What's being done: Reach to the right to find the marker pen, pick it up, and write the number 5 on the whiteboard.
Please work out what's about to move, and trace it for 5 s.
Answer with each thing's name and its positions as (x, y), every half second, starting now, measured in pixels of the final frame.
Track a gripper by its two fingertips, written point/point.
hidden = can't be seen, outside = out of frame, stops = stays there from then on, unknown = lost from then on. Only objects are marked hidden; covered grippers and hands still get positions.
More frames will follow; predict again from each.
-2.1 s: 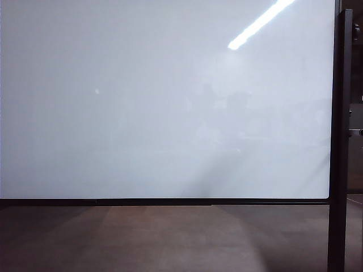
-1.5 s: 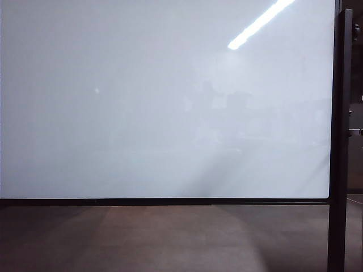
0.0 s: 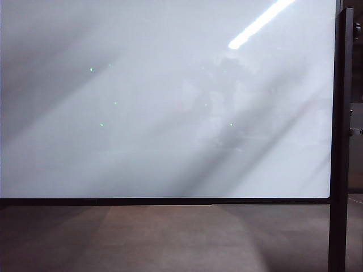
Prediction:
white marker pen with black tip: (357, 132) (357, 132) (357, 132) hidden hidden hidden hidden hidden hidden hidden (223, 43)
robot's left gripper: outside (199, 51)/(199, 51) (200, 57)/(200, 57) (200, 58)/(200, 58) (200, 62)/(200, 62) (199, 64)/(199, 64) (198, 68)/(198, 68) (198, 72)/(198, 72) outside outside (121, 11)/(121, 11)
robot's right gripper: outside (347, 105)/outside (354, 124)/outside (352, 128)/outside (352, 128)/outside (349, 134)/outside (352, 130)/outside (354, 129)/(358, 129) outside outside (224, 42)/(228, 43)

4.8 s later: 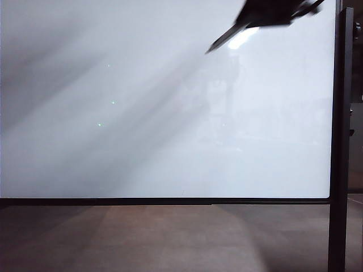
white marker pen with black tip: (230, 34) (212, 59) (216, 66) (222, 66) (228, 51) (215, 53) (213, 60) (215, 60) (214, 75) (218, 83) (227, 83)
robot's left gripper: outside (132, 32)/(132, 32) (134, 24)/(134, 24) (136, 27)/(136, 27) (136, 27)/(136, 27) (135, 32)/(135, 32) (135, 32)/(135, 32) (134, 32)/(134, 32) (134, 32)/(134, 32) (133, 37)/(133, 37) (133, 37)/(133, 37)
robot's right gripper: (238, 25)/(242, 26) (215, 55)/(219, 55) (216, 62)/(220, 62) (229, 63)/(233, 63) (227, 44)/(231, 44) (217, 46)/(221, 46) (214, 51)/(218, 51) (219, 56)/(222, 56) (217, 65)/(221, 64) (218, 81)/(222, 80) (235, 76)/(239, 75)

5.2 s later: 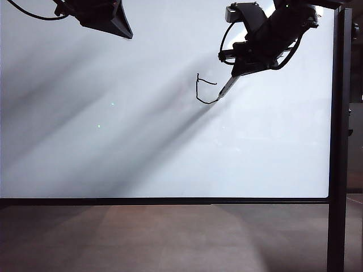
white marker pen with black tip: (231, 83) (238, 90) (230, 88) (218, 91) (215, 90) (213, 92) (214, 96) (222, 100) (231, 103) (235, 98) (246, 65)
robot's left gripper: (133, 37)/(133, 37) (132, 38)/(132, 38) (131, 38)/(131, 38) (130, 43)/(130, 43) (130, 43)/(130, 43) (130, 43)/(130, 43) (130, 45)/(130, 45) (130, 45)/(130, 45) (128, 45)/(128, 45) (128, 45)/(128, 45) (127, 41)/(127, 41)
robot's right gripper: (235, 77)/(239, 76) (236, 92)/(240, 91) (225, 63)/(229, 62) (217, 84)/(221, 84) (213, 85)/(217, 85) (212, 86)/(216, 86) (214, 92)/(217, 92) (218, 92)/(222, 92) (233, 98)/(237, 97) (236, 89)/(240, 88) (240, 80)/(244, 80)

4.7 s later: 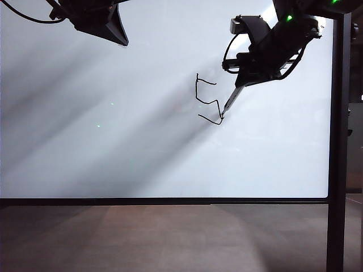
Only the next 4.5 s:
white marker pen with black tip: (236, 94) (255, 38) (269, 1) hidden hidden hidden (344, 120) (348, 130) hidden hidden
robot's left gripper: (128, 45)/(128, 45) (112, 7)/(112, 7) outside outside outside outside outside outside outside outside
robot's right gripper: (237, 87)/(240, 86) (250, 33)/(254, 33) outside outside outside outside outside outside outside outside

